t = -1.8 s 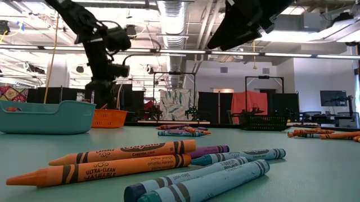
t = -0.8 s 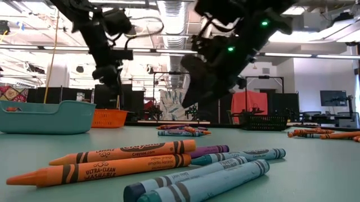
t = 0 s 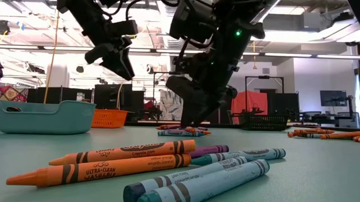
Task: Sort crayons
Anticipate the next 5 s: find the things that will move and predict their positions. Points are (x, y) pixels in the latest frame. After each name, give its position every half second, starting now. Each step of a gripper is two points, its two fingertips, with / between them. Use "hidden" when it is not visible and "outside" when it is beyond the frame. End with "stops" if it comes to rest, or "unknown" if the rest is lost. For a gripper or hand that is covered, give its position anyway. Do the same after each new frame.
orange crayon: (190, 130) (193, 129) (188, 120) (179, 74) hidden hidden hidden hidden hidden (141, 56) (127, 80)
robot's left gripper: (134, 76)/(131, 79) (135, 75)/(132, 79) (138, 74)/(135, 77) (149, 48)/(144, 47) outside outside outside outside outside (153, 13)/(153, 13) (131, 77)/(131, 77)
robot's right gripper: (184, 128)/(194, 125) (191, 129)/(191, 129) (186, 124)/(186, 124) (172, 81)/(173, 81) outside outside outside outside outside (188, 22)/(196, 24) (219, 70)/(225, 68)

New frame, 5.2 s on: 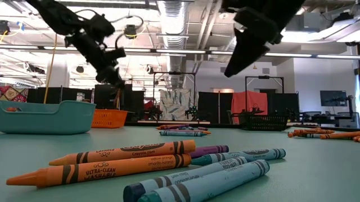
orange crayon: (118, 96) (105, 108) hidden hidden hidden hidden hidden hidden hidden hidden hidden
robot's left gripper: (126, 90)/(126, 90) (111, 109)/(111, 109) (110, 108)/(110, 110) (126, 92)/(125, 93) (140, 79)/(137, 80) (137, 66)/(129, 65) (131, 81)/(115, 80) (117, 121)/(94, 123) (117, 106)/(91, 100) (117, 133)/(89, 138) (121, 133)/(97, 138)
robot's right gripper: (228, 76)/(233, 73) (234, 73)/(239, 71) (240, 77)/(244, 73) (266, 80)/(260, 75) (236, 79)/(219, 80) (213, 80)/(195, 83) (207, 52)/(187, 63) (224, 66)/(202, 72) (231, 76)/(208, 79) (242, 67)/(216, 70) (242, 65)/(216, 68)

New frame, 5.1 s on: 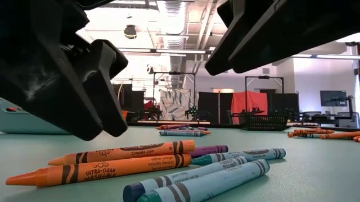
yellow-orange crayon: (125, 154) (119, 160) (127, 109) (128, 108) (126, 120) (125, 132) (131, 132) (137, 128) (129, 112) (113, 92) (100, 96)
yellow-orange crayon: (101, 170) (132, 181) (98, 187) (89, 188) (87, 187) stops
purple crayon: (187, 153) (178, 152) stops
robot's left gripper: (120, 134)/(95, 138) (126, 164)/(117, 171) (125, 116)/(124, 116) (103, 56)/(103, 56) (111, 64)/(111, 64) (125, 106)/(121, 107) (126, 135)/(121, 136) (124, 136)/(124, 136) (118, 108)/(118, 108) (99, 91)/(98, 91) (94, 94)/(94, 94)
robot's right gripper: (241, 64)/(215, 68) (249, 60)/(221, 65) (246, 63)/(219, 66) (249, 70)/(223, 72) (249, 71)/(223, 73) (253, 80)/(227, 80) (255, 80)/(229, 80) (255, 82)/(230, 81) (255, 82)/(230, 81) (250, 82)/(227, 81) (242, 84)/(222, 82)

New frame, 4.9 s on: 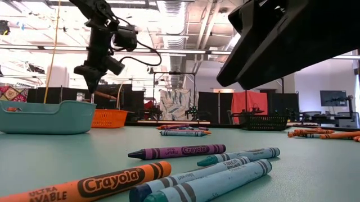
yellow-orange crayon: (103, 95) (89, 102) hidden hidden hidden hidden hidden hidden hidden hidden hidden
purple crayon: (178, 152) (178, 152) (178, 152) (178, 152) (177, 152) (174, 150) (174, 140) (202, 122) (208, 77) (241, 74) (252, 88)
robot's left gripper: (93, 92)/(93, 92) (96, 97)/(92, 100) (101, 95)/(98, 99) (116, 82)/(112, 86) (126, 65)/(120, 66) (130, 55)/(123, 56) (133, 50)/(125, 50) (129, 57)/(119, 59) (130, 76)/(119, 79) (137, 69)/(124, 71) (137, 68)/(125, 70)
robot's right gripper: (244, 84)/(224, 82) (241, 84)/(223, 83) (239, 94)/(222, 91) (215, 107)/(203, 105) (226, 153)/(211, 145) (219, 163)/(216, 161) (207, 126)/(207, 126) (230, 111)/(230, 111) (227, 74)/(227, 74) (253, 71)/(253, 71) (261, 86)/(261, 86)

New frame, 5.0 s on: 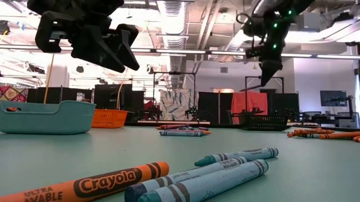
purple crayon: (252, 88) (257, 110) (259, 113) hidden hidden hidden hidden hidden hidden hidden hidden
light blue crayon: (182, 134) (182, 134) (182, 134) (182, 134) (182, 134) (182, 134) (182, 134) (182, 134) (182, 134) (166, 113) (147, 86)
robot's left gripper: (137, 68)/(125, 70) (137, 68)/(125, 70) (138, 67)/(126, 70) (141, 63)/(130, 65) (170, 88)/(162, 90) (178, 123)/(174, 126) (176, 130)/(173, 131) (173, 138)/(170, 139) (169, 140)/(168, 140) (164, 127)/(164, 127) (134, 81)/(134, 81)
robot's right gripper: (261, 86)/(261, 86) (266, 106)/(266, 106) (267, 110)/(267, 110) (268, 107)/(269, 105) (252, 84)/(255, 82) (246, 62)/(247, 62) (244, 61)/(245, 61) (244, 61)/(245, 61) (240, 58)/(242, 59) (221, 41)/(223, 44) (219, 59)/(220, 60)

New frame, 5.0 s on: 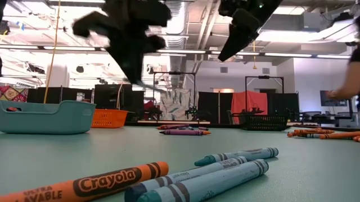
light blue crayon: (147, 86) (92, 41) (57, 80) (52, 100) hidden hidden hidden hidden hidden hidden hidden
robot's left gripper: (134, 81)/(134, 81) (83, 41)/(83, 41) (46, 79)/(46, 79) (44, 99)/(44, 99) (48, 102)/(44, 103) (62, 88)/(55, 88) (99, 48)/(88, 44) (111, 44)/(100, 39) (115, 64)/(103, 61) (119, 64)/(106, 62) (119, 64)/(106, 62)
robot's right gripper: (219, 59)/(220, 60) (230, 59)/(230, 59) (242, 53)/(241, 55) (253, 46)/(251, 46) (250, 44)/(248, 44) (239, 36)/(239, 38) (217, 75)/(215, 74) (186, 111)/(186, 108) (176, 124)/(176, 122) (179, 134)/(179, 132) (180, 137)/(179, 137)

